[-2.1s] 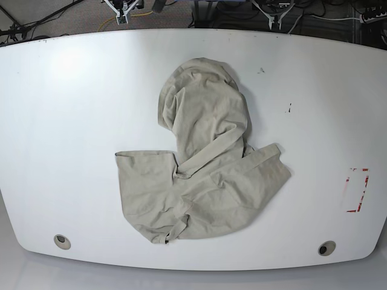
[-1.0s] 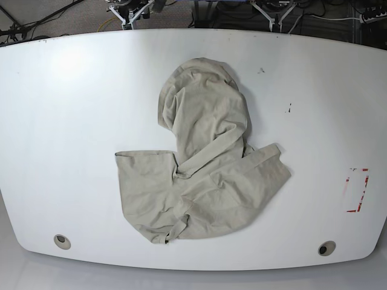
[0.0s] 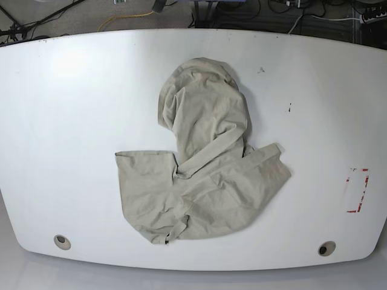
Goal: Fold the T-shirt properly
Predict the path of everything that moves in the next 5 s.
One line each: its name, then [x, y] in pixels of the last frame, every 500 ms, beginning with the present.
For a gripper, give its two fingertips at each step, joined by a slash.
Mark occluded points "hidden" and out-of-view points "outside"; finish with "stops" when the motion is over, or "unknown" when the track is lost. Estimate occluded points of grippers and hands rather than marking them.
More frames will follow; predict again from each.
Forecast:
beige T-shirt: [200, 163] [200, 163] [200, 163] [200, 163] [200, 163] [200, 163] [200, 163] [200, 164] [203, 167] [221, 159] [235, 148]
robot's left gripper: outside outside [321, 10]/[300, 5] [318, 28]/[293, 25] [301, 44]/[268, 39] [262, 86]/[229, 78] [241, 86]/[212, 71] [227, 83]/[209, 73] [236, 84]/[235, 83] [293, 85]/[292, 84] [320, 82]/[319, 81]
robot's right gripper: outside outside outside [112, 46]/[103, 46] [121, 82]/[103, 84] [121, 102]/[102, 104] [121, 107]/[101, 110] [122, 112]/[103, 115] [120, 137]/[100, 139] [127, 169]/[111, 168] [136, 185]/[122, 180]

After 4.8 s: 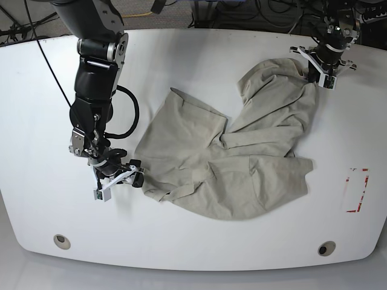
beige T-shirt: [235, 148] [236, 148] [232, 141] [229, 134] [232, 143] [227, 185] [213, 199] [198, 209] [196, 197] [207, 164] [213, 139]
robot's left gripper: [315, 81]/[313, 81] [320, 81]/[319, 81] [321, 82]/[320, 81] [346, 96]/[345, 96] [361, 148]/[360, 148] [366, 210]/[365, 209] outside [381, 267]/[379, 266] [338, 170]/[337, 169] [334, 107]/[333, 106] [343, 85]/[342, 84]
robot's right gripper: [138, 187]/[122, 183] [149, 177]/[136, 172] [153, 170]/[152, 170] [130, 153]/[129, 153] [105, 165]/[105, 165] [91, 231]/[90, 231] outside outside [83, 194]/[82, 195] [92, 124]/[91, 124] [103, 93]/[102, 94]

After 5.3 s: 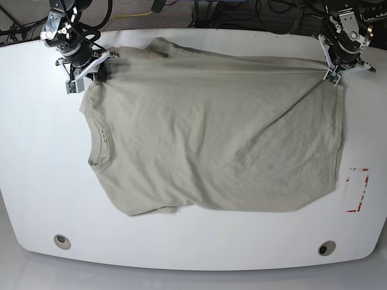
beige T-shirt: [214, 130] [216, 118] stops
robot's left gripper: [339, 72]/[338, 71] [340, 62]/[339, 61] [337, 86]/[319, 75] [354, 103]/[335, 91] [357, 122]/[338, 111] [353, 130]/[335, 118] [378, 157]/[357, 151] [380, 166]/[359, 164] [358, 180]/[340, 181] [360, 173]/[341, 178] [345, 174]/[328, 179]
robot's right gripper: [102, 83]/[99, 83] [105, 70]/[91, 70] [109, 98]/[87, 98] [98, 142]/[79, 139] [80, 179]/[65, 170] [98, 183]/[83, 173] [114, 184]/[99, 175] [124, 185]/[109, 177] [122, 179]/[121, 178] stops

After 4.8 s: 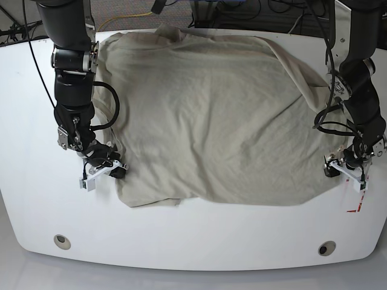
beige T-shirt: [215, 119] [215, 119] [216, 120] [219, 138] [218, 202] [243, 265] [244, 237] [225, 185] [213, 152] [214, 147] [214, 143]
robot's left gripper: [350, 172]/[331, 177] [339, 176]/[327, 179] [331, 178]/[331, 178] [349, 192]/[348, 192] [379, 235]/[379, 235] outside [384, 241]/[384, 241] [367, 145]/[366, 145] [359, 116]/[358, 116] [360, 107]/[355, 105] [377, 109]/[357, 103]
robot's right gripper: [122, 178]/[121, 178] [122, 178]/[122, 178] [123, 180]/[122, 180] [118, 197]/[118, 197] [89, 263]/[88, 263] outside [63, 259]/[62, 259] [88, 160]/[88, 160] [95, 122]/[94, 122] [97, 110]/[93, 111] [94, 92]/[72, 98]

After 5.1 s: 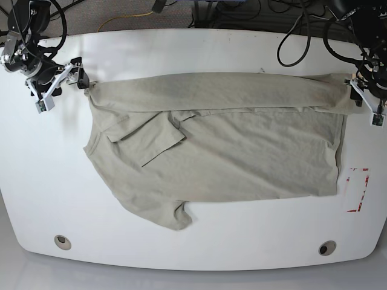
beige T-shirt: [214, 142] [214, 142] [213, 141] [212, 136] [213, 133] [216, 131] [217, 129] [216, 108] [206, 103] stops
robot's left gripper: [383, 115]/[363, 110] [348, 123]/[327, 117] [345, 106]/[326, 101] [350, 103]/[332, 98] [352, 102]/[333, 96] [352, 98]/[333, 92] [351, 89]/[333, 82] [352, 67]/[334, 59] [365, 93]/[344, 85] [368, 133]/[347, 126] [353, 147]/[333, 140]
robot's right gripper: [87, 91]/[63, 97] [98, 107]/[72, 113] [99, 96]/[74, 99] [86, 81]/[63, 87] [88, 89]/[61, 98] [118, 89]/[99, 95] [109, 82]/[100, 84] [99, 63]/[90, 65] [91, 75]/[72, 80] [93, 116]/[69, 120] [99, 160]/[79, 161]

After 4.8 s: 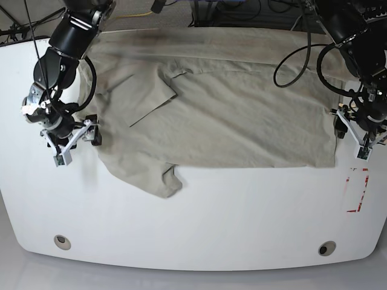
beige T-shirt: [206, 103] [206, 103] [206, 103] [207, 103] [207, 103] [206, 110] [204, 116] [210, 106] [212, 88] [211, 78] [209, 76]
robot's left gripper: [362, 146]/[342, 140] [352, 144]/[333, 138] [348, 143]/[329, 137] [367, 160]/[339, 166] [346, 161]/[319, 166] [330, 166]/[329, 166] [331, 174]/[330, 174] [338, 158]/[337, 158] [348, 124]/[347, 124] [343, 93]/[342, 93] [348, 92]/[329, 83]
robot's right gripper: [97, 145]/[76, 147] [107, 175]/[88, 175] [132, 176]/[113, 176] [120, 177]/[118, 177] [121, 177]/[119, 177] [119, 183]/[118, 183] [114, 193]/[113, 193] [107, 171]/[106, 172] [102, 132]/[101, 132] [102, 95]/[101, 95] [108, 79]/[89, 83]

